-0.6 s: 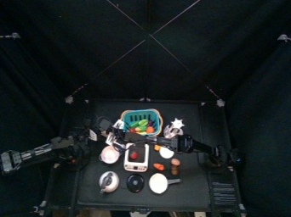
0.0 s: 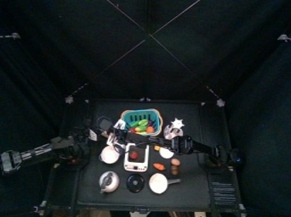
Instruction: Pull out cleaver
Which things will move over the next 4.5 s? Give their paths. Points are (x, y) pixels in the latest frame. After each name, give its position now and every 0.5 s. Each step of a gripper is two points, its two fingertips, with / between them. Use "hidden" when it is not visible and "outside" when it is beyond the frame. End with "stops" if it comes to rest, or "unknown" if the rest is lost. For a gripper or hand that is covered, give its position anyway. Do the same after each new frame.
right gripper: (109, 144)/(116, 129) (110, 145)/(118, 130) (111, 147)/(119, 130) (112, 148)/(120, 131) (112, 148)/(120, 131) (112, 148)/(120, 131) (121, 150)/(129, 132) (142, 155)/(150, 133) (156, 155)/(165, 132) (166, 151)/(174, 130)

